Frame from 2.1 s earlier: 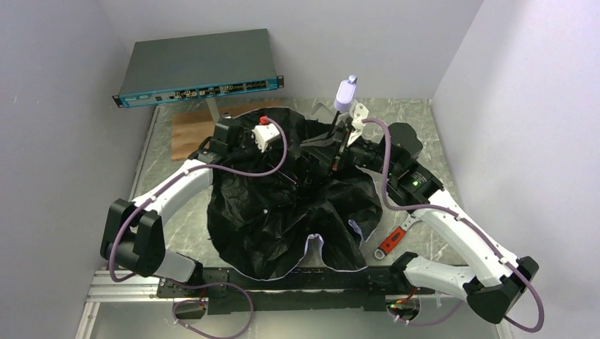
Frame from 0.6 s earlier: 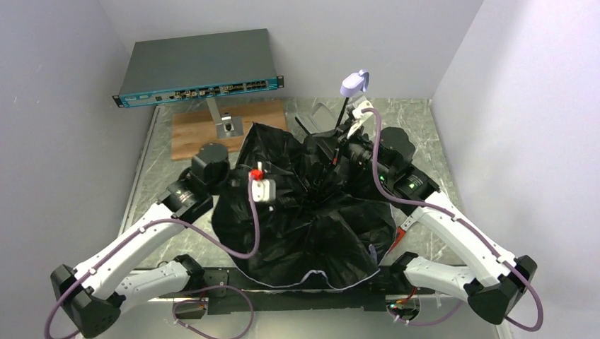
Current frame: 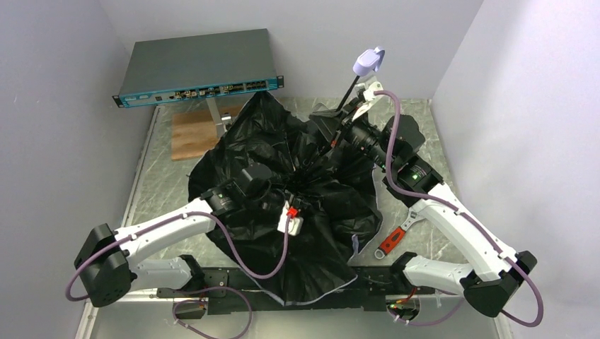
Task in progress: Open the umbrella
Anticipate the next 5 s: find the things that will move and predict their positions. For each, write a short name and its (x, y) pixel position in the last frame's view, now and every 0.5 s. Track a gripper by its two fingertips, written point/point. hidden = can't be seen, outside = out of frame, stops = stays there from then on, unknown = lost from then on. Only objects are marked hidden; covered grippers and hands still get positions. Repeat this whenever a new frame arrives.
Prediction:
lavender umbrella with black lining: (289, 195) (302, 197) (303, 202) (307, 212) (307, 215) (306, 218) (310, 219) (314, 217) (317, 209) (323, 200) (335, 189)
left gripper: (314, 203)/(308, 212) (309, 182)/(308, 191) (300, 166)/(300, 180) (294, 124)/(298, 150) (308, 124)/(309, 142) (321, 124)/(320, 133) (328, 120)/(326, 126) (328, 113)/(326, 118) (323, 106)/(321, 111) (322, 102)/(320, 107) (319, 96)/(317, 100)
right gripper: (310, 114)/(312, 120) (306, 127)/(308, 134) (303, 135)/(305, 142) (298, 145)/(300, 152) (296, 149)/(298, 156) (294, 153)/(296, 160) (299, 163)/(300, 170) (306, 176)/(308, 184) (308, 172)/(310, 180) (314, 167)/(315, 175) (322, 165)/(322, 173)

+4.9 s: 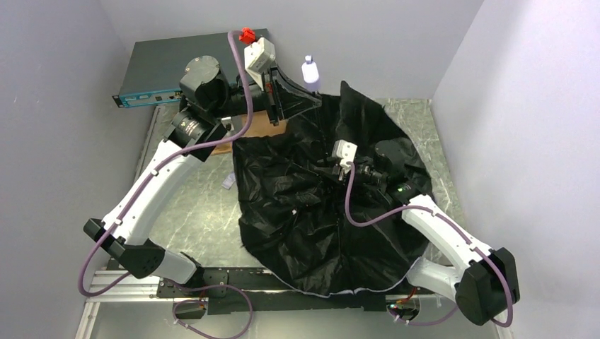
lavender umbrella with black lining: (328, 193) (343, 184) (359, 184) (378, 176) (392, 166) (400, 152) (403, 134) (399, 104) (396, 84) (396, 87) (399, 92)
left gripper: (322, 99)/(320, 104) (319, 96)/(317, 101) (255, 107)/(270, 145) (278, 125)/(277, 157) (286, 132)/(294, 155) (286, 134)/(295, 148) (288, 131)/(294, 139) (288, 111)/(294, 118) (289, 98)/(294, 105) (290, 101)/(295, 108) (287, 108)/(291, 114)
right gripper: (319, 163)/(319, 171) (325, 165)/(325, 173) (327, 158)/(325, 167) (332, 151)/(330, 159) (334, 147)/(333, 157) (337, 138)/(337, 148) (344, 129)/(342, 142) (365, 118)/(348, 146) (377, 104)/(351, 139) (378, 87)/(356, 112) (378, 81)/(361, 96)

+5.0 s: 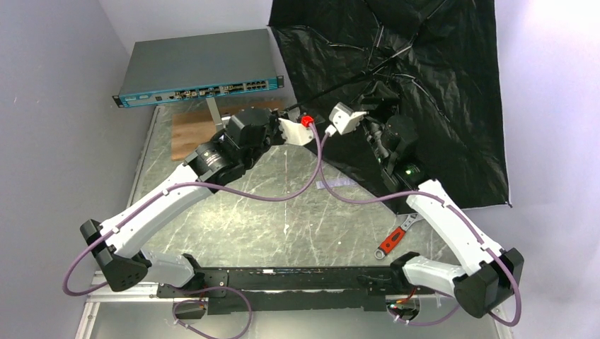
lavender umbrella with black lining: (399, 92) (411, 101) (411, 104) (412, 108) (414, 113) (415, 116) (415, 103) (413, 97) stops
left gripper: (287, 108)/(291, 114) (285, 115)/(289, 122) (285, 118)/(289, 125) (285, 120)/(288, 127) (284, 122)/(287, 130) (281, 124)/(284, 131) (287, 127)/(291, 135) (287, 132)/(290, 139) (284, 136)/(288, 143) (277, 142)/(281, 149) (268, 149)/(272, 155)
right gripper: (378, 81)/(361, 96) (371, 96)/(358, 114) (376, 88)/(361, 108) (381, 87)/(369, 104) (386, 86)/(377, 99) (390, 85)/(384, 95) (386, 70)/(382, 80) (380, 66)/(378, 76) (375, 65)/(373, 74) (372, 63)/(370, 72) (371, 62)/(369, 71)

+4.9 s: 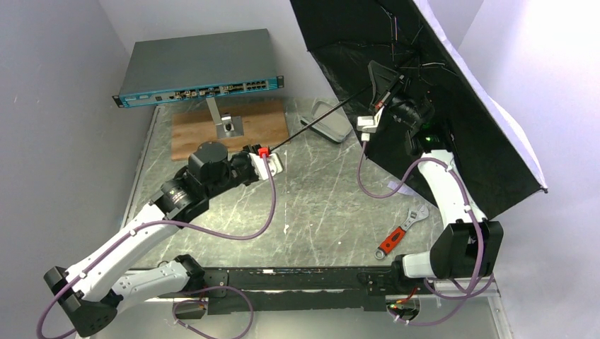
lavender umbrella with black lining: (414, 96) (411, 95) (411, 95) (409, 95) (405, 96) (402, 98) (407, 104) (412, 110) stops
left gripper: (269, 148)/(273, 155) (264, 153)/(268, 159) (261, 155)/(265, 162) (263, 159)/(267, 166) (265, 159)/(269, 166) (268, 159)/(271, 165) (270, 163)/(273, 170) (272, 166)/(275, 174) (274, 167)/(277, 174) (277, 165)/(280, 172) (279, 165)/(281, 171)
right gripper: (371, 62)/(369, 70) (370, 66)/(369, 74) (369, 68)/(368, 76) (370, 69)/(369, 77) (372, 67)/(370, 75) (375, 66)/(373, 74) (385, 71)/(382, 80) (395, 77)/(392, 85) (389, 97)/(384, 111) (374, 125)/(365, 150) (360, 122)/(361, 146)

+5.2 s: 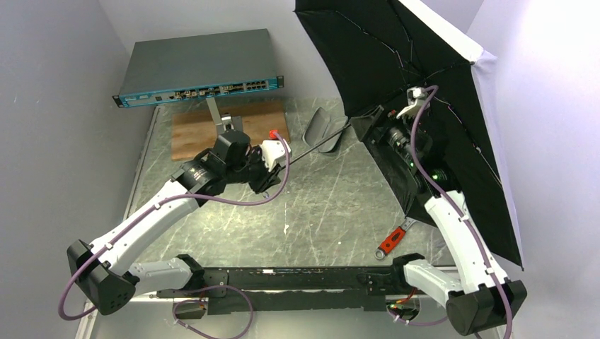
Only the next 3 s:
lavender umbrella with black lining: (413, 110) (409, 113) (394, 121) (379, 130) (375, 132) stops
left gripper: (279, 165)/(282, 171) (272, 162)/(275, 171) (253, 157)/(258, 169) (233, 151)/(240, 167) (213, 158)/(225, 176) (196, 178)/(214, 195) (185, 194)/(208, 210)
right gripper: (351, 117)/(361, 140) (357, 118)/(365, 138) (371, 136)/(370, 151) (385, 154)/(375, 165) (393, 168)/(376, 183) (399, 178)/(373, 204) (403, 185)/(371, 219)

